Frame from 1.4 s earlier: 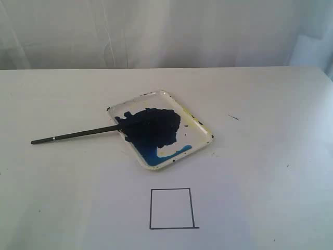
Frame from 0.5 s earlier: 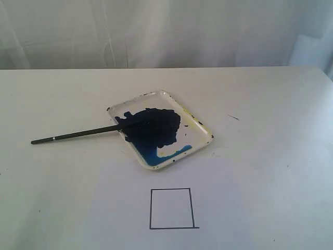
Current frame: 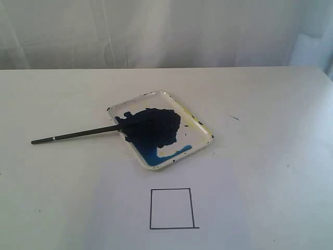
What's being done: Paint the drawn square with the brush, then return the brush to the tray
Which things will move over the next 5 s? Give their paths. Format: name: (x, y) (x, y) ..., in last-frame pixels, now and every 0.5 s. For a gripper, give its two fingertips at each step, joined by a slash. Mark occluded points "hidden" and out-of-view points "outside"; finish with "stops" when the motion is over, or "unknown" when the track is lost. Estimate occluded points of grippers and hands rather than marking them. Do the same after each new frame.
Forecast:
robot's left gripper: outside outside outside (4, 84)/(12, 84) (32, 98)/(45, 101) (34, 93)/(50, 101) (38, 99)/(53, 109) (43, 99)/(57, 110) (46, 99)/(64, 113) (60, 111)/(73, 126) (80, 117)/(88, 132)
robot's right gripper: outside outside outside (282, 70)/(314, 65) (240, 110)/(263, 101) (218, 157)/(226, 139) (218, 173)/(220, 151) (216, 187)/(217, 164) (215, 196)/(218, 167) (215, 199)/(218, 171) (215, 199)/(218, 170)

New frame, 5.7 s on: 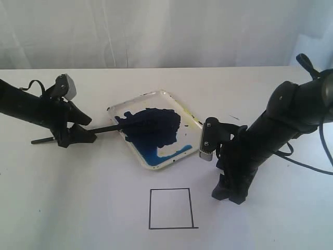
black paintbrush: (94, 132) (93, 132) (92, 129) (85, 117) (64, 103) (59, 115) (84, 133) (101, 152) (110, 162) (111, 165) (109, 166)
robot's left gripper: (91, 125)/(98, 141) (94, 133)/(97, 140) (95, 133)/(97, 138) (88, 118)/(89, 123) (57, 100)/(57, 106) (62, 113)/(61, 122) (92, 132)/(90, 142) (106, 153)/(105, 161) (115, 162)/(114, 170) (115, 163)/(114, 171) (113, 165)/(112, 173)

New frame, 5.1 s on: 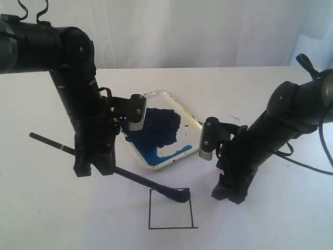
black paintbrush: (108, 167) (96, 168) (87, 168) (86, 165) (90, 162) (96, 165) (102, 173) (108, 180) (107, 182) (107, 184) (111, 187)
robot's left gripper: (111, 166)/(110, 174) (101, 165)/(100, 174) (89, 166)/(87, 174) (81, 166)/(80, 174) (93, 160)/(92, 168) (105, 163)/(104, 171) (108, 173)/(107, 181) (107, 179)/(106, 187) (108, 178)/(107, 186) (108, 182)/(106, 190) (108, 185)/(106, 193)

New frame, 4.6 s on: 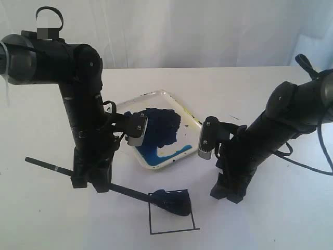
black paintbrush: (107, 185) (112, 187) (110, 190) (114, 196) (109, 195) (102, 193) (97, 189) (97, 189) (97, 189) (96, 189) (89, 188)
robot's left gripper: (106, 184)/(105, 192) (111, 186)/(109, 194) (109, 189)/(107, 196) (112, 194)/(110, 202) (103, 194)/(100, 203) (96, 191)/(94, 199) (91, 183)/(88, 191) (91, 183)/(88, 191) (93, 185)/(91, 193) (92, 184)/(89, 193) (82, 184)/(79, 193)

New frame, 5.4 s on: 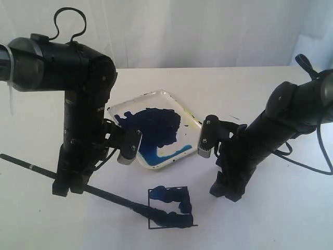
black paintbrush: (83, 187) (78, 188) (75, 186) (72, 176) (74, 170) (79, 174) (87, 177) (90, 180) (89, 179) (86, 169) (84, 165)
white paper with drawn square: (168, 204) (169, 207) (169, 206) (168, 204) (168, 204) (169, 209) (170, 211) (170, 211) (169, 208) (168, 204) (168, 204)
robot's left gripper: (81, 183)/(78, 192) (78, 187)/(74, 196) (75, 181)/(70, 190) (73, 171)/(69, 181) (74, 165)/(72, 174) (74, 167)/(70, 176) (86, 171)/(82, 181) (91, 176)/(86, 186) (86, 169)/(81, 178) (85, 161)/(80, 170) (86, 157)/(82, 166)

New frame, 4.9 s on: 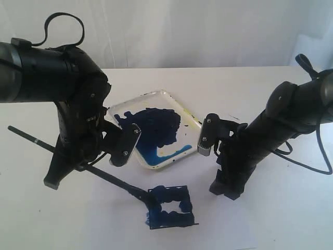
black paintbrush: (83, 166) (88, 162) (95, 159) (108, 167) (109, 173) (102, 170) (103, 168) (111, 174) (115, 171) (110, 168) (114, 173)
robot's left gripper: (84, 158)/(80, 168) (100, 161)/(95, 171) (94, 150)/(90, 160) (110, 161)/(105, 171) (116, 168)/(111, 177) (95, 161)/(90, 171) (107, 156)/(103, 166) (106, 164)/(102, 173) (113, 158)/(110, 167) (99, 160)/(96, 169) (108, 166)/(104, 175)

